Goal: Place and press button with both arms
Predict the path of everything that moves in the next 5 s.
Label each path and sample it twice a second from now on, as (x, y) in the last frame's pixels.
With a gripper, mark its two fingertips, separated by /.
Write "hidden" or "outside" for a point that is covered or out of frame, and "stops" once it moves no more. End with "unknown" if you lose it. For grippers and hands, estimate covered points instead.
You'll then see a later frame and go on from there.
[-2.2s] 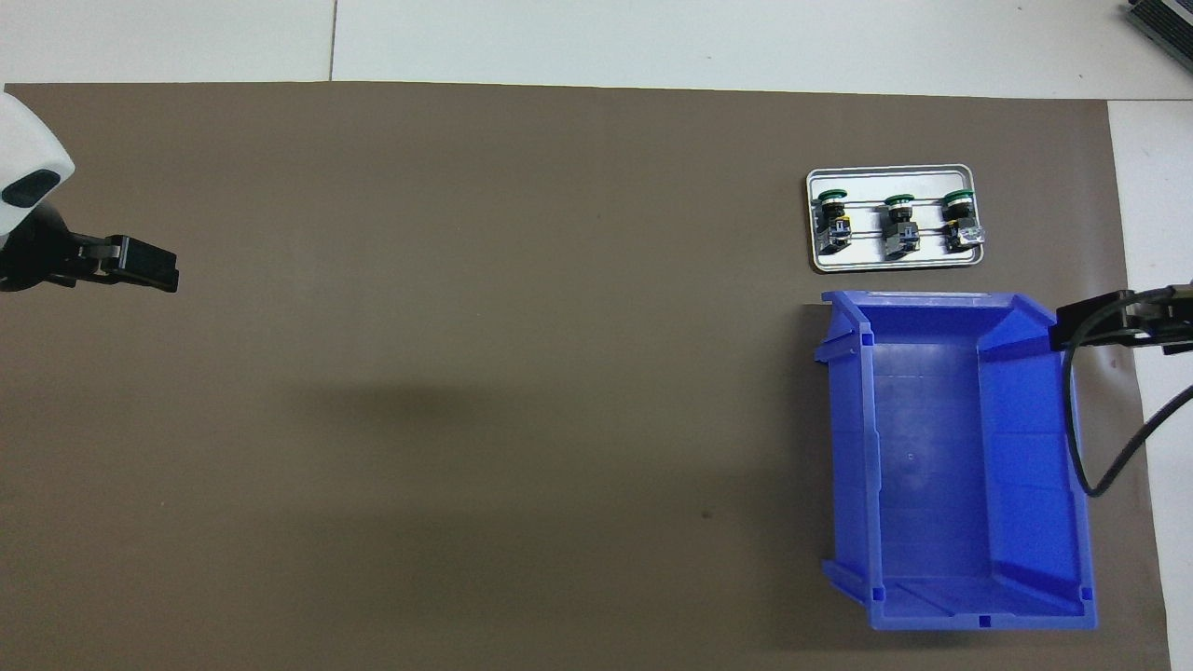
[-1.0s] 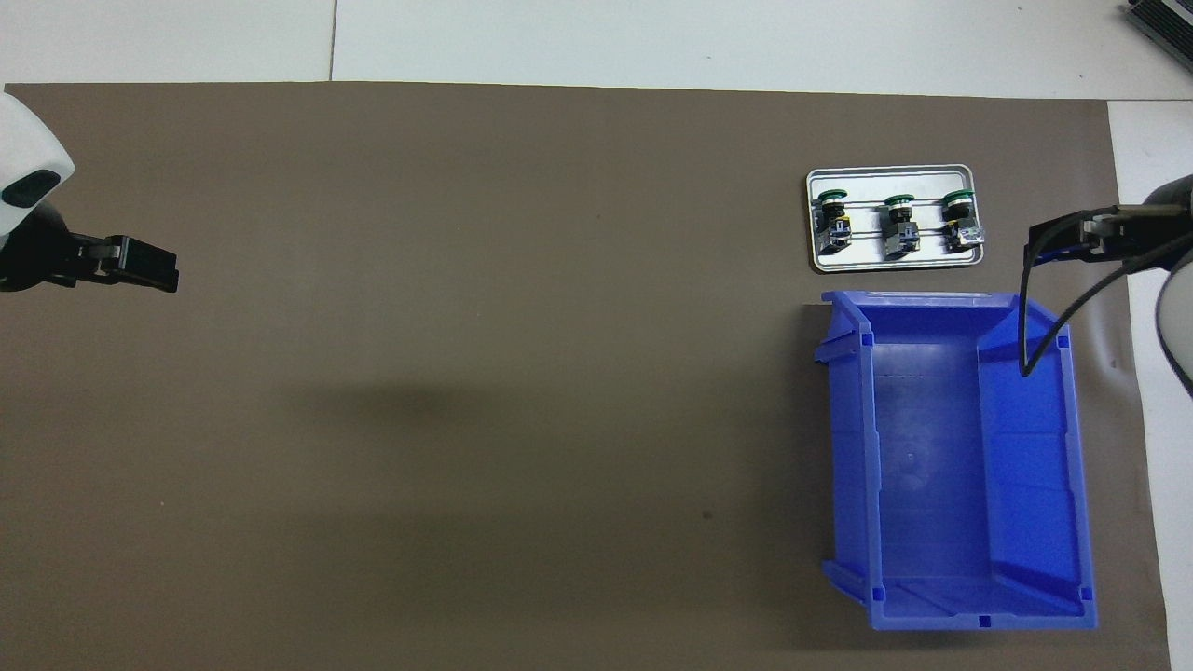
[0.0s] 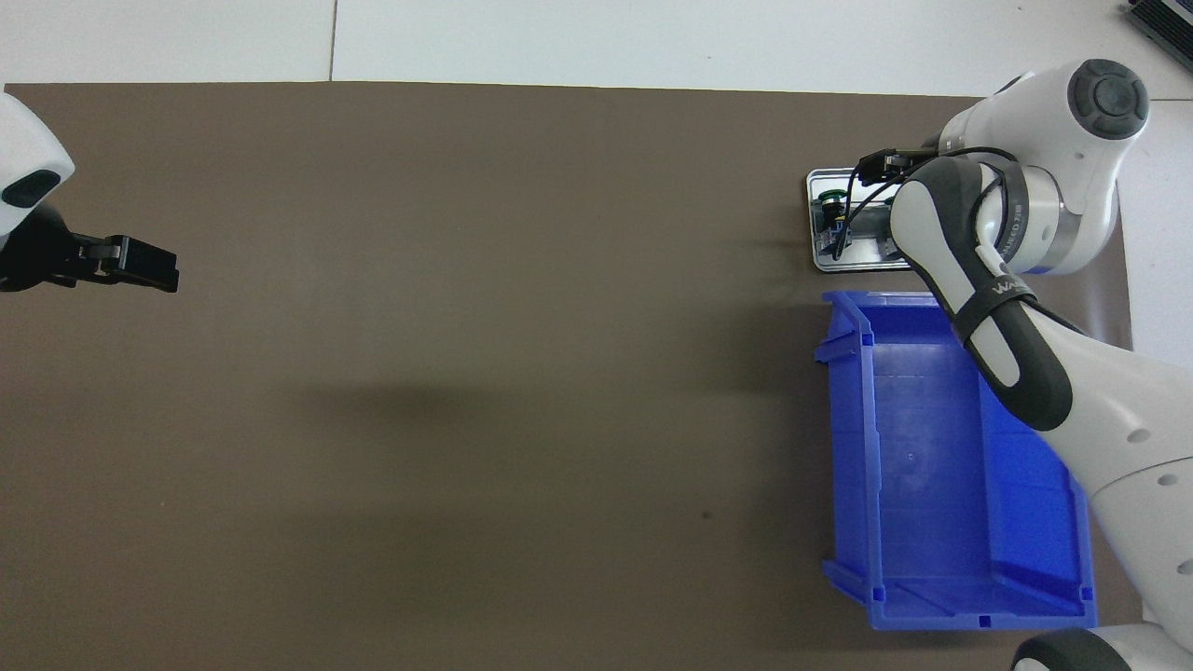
green push button: (900, 224) (900, 224) (910, 195) (917, 173) hidden hidden hidden hidden (474, 345) (471, 349) (468, 354)
robot's left gripper: (164, 277)/(67, 273) (164, 277)/(67, 273) (164, 277)/(67, 273) (164, 277)/(67, 273) (164, 277)/(67, 273) (164, 277)/(67, 273) (164, 277)/(66, 273) (205, 280)/(108, 269) (222, 272)/(128, 251) (248, 273)/(160, 241) (239, 296)/(170, 235)
robot's right gripper: (927, 192)/(865, 189) (922, 222)/(873, 221) (915, 225)/(894, 224) (926, 170)/(907, 156) (791, 178)/(781, 154) (618, 269)/(613, 244) (515, 311)/(511, 288) (477, 343)/(475, 320) (476, 355)/(473, 332) (472, 371)/(468, 348) (474, 370)/(468, 339)

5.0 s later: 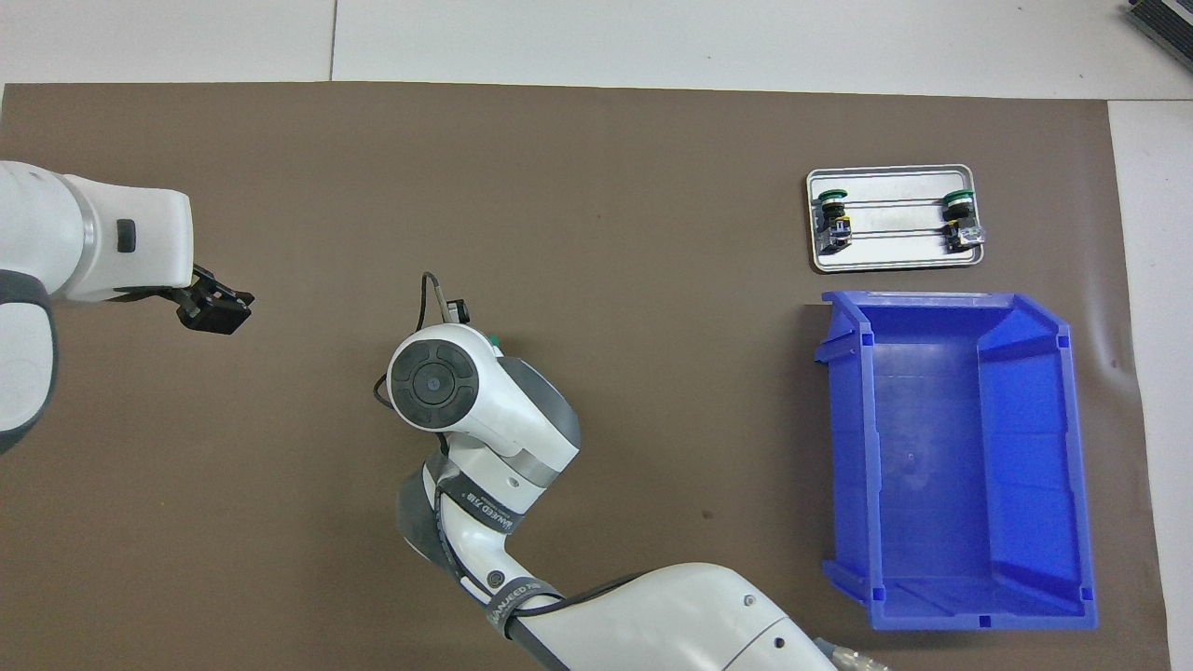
robot's left gripper: (239, 296)/(170, 236) (278, 320)/(230, 250) (416, 333)/(383, 266) (469, 374)/(444, 313) (485, 372)/(460, 314) (491, 373)/(470, 321) (488, 356)/(479, 331) (484, 347)/(482, 342) (490, 337)/(488, 332) (494, 333)/(491, 328) (488, 342)/(486, 337)
robot's right gripper: (473, 370)/(468, 340) (513, 324)/(495, 252) (702, 249)/(668, 170) (922, 220)/(859, 152) (1081, 278)/(988, 242) outside/(1103, 271) (1100, 326)/(994, 307) (1185, 324)/(1071, 316) (1176, 334)/(1065, 326) stops

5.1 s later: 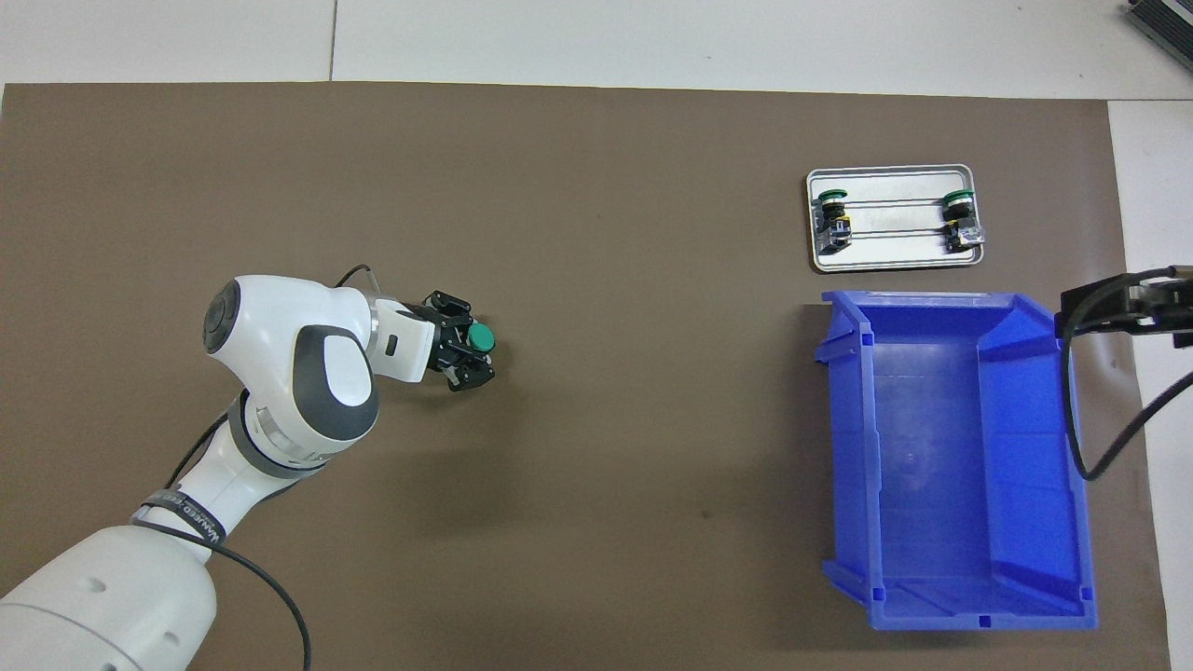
green push button: (475, 339) (472, 345) (469, 350) (461, 360) (445, 383) (438, 389) (442, 395) stops
robot's left gripper: (482, 342)/(481, 337) (485, 342)/(483, 337) (483, 353)/(482, 348) (492, 360)/(491, 355) (476, 381)/(476, 375) (470, 397)/(470, 380) (470, 408)/(469, 373) (459, 429)/(459, 380) (448, 418)/(446, 363) (435, 343)/(431, 294) (415, 278)/(406, 244)

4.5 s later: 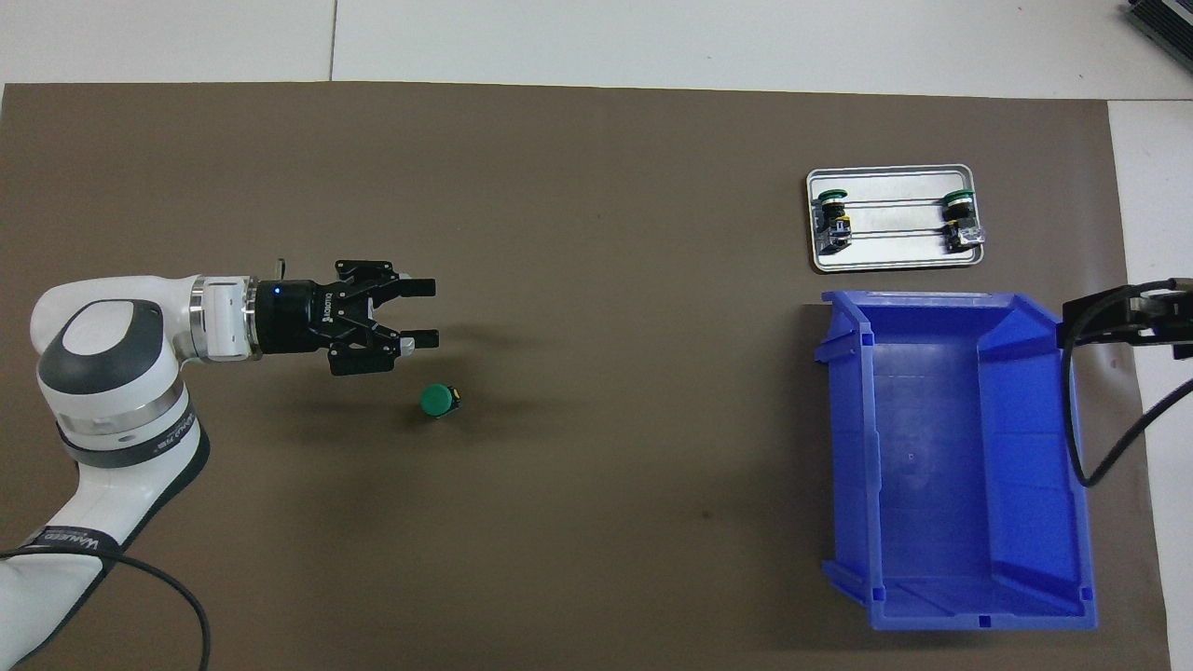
robot's left gripper: (434, 335)/(430, 287) (415, 274)/(403, 242) (459, 306)/(413, 280) (466, 354)/(451, 349) (450, 397)/(450, 396) (443, 390)/(442, 390) (443, 391)/(443, 391) (440, 389)/(439, 388) (371, 315)/(351, 312) (213, 292)/(178, 287) (199, 286)/(129, 276)
robot's right gripper: (1176, 347)/(1066, 337) (1188, 326)/(1075, 316) (1181, 326)/(1070, 316) (1181, 327)/(1070, 317) (1181, 328)/(1069, 318) (1186, 328)/(1074, 318) (1186, 328)/(1074, 318) (1186, 329)/(1074, 318) (1181, 325)/(1070, 315) (977, 305)/(881, 284) (658, 358)/(586, 314)

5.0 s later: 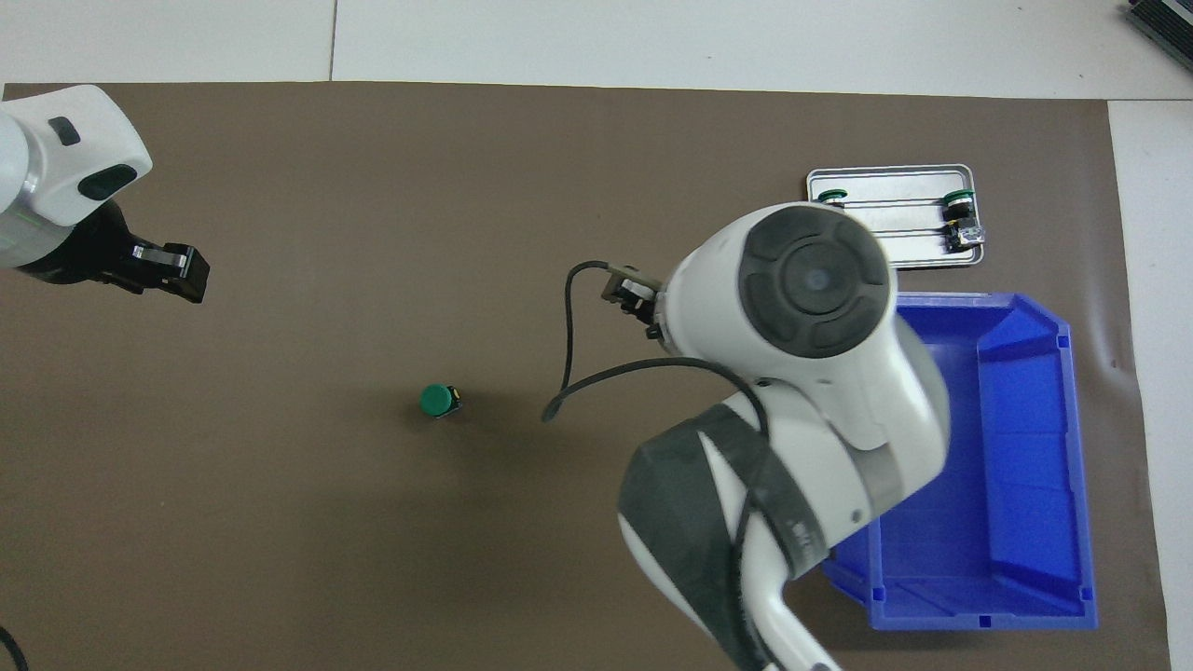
green push button: (440, 399) hidden hidden hidden hidden hidden hidden (912, 314) (923, 341) (929, 365) (917, 371)
robot's left gripper: (203, 284)/(125, 273) (207, 284)/(108, 271) stops
robot's right gripper: (639, 362)/(570, 317) (523, 392)/(467, 345) (478, 409)/(422, 367) (457, 407)/(423, 382) (455, 398)/(431, 380) (537, 329)/(508, 311) (763, 288)/(727, 275) (981, 298)/(949, 296) (963, 352)/(937, 360) (947, 361)/(924, 372) (938, 367)/(915, 377)

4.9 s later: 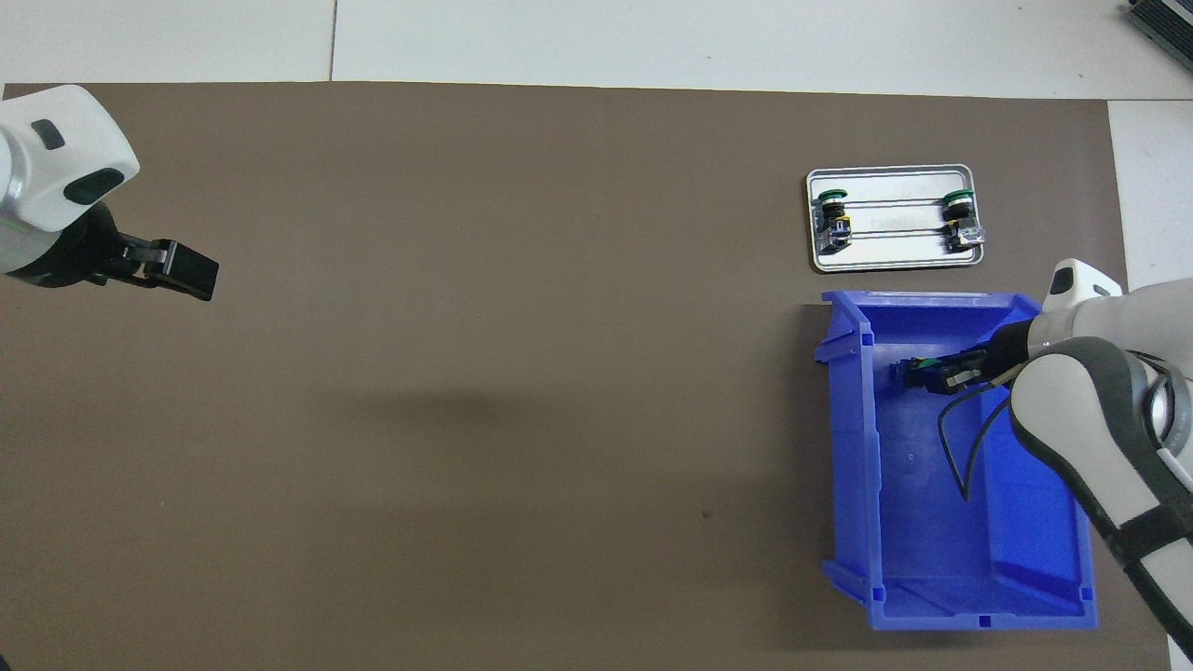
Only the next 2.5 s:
robot's right gripper: (938, 366)/(916, 377) (963, 348)/(907, 359) (1011, 291)/(934, 290) (1072, 293)/(980, 286) (1161, 328)/(1054, 320) (1178, 334)/(1068, 333)

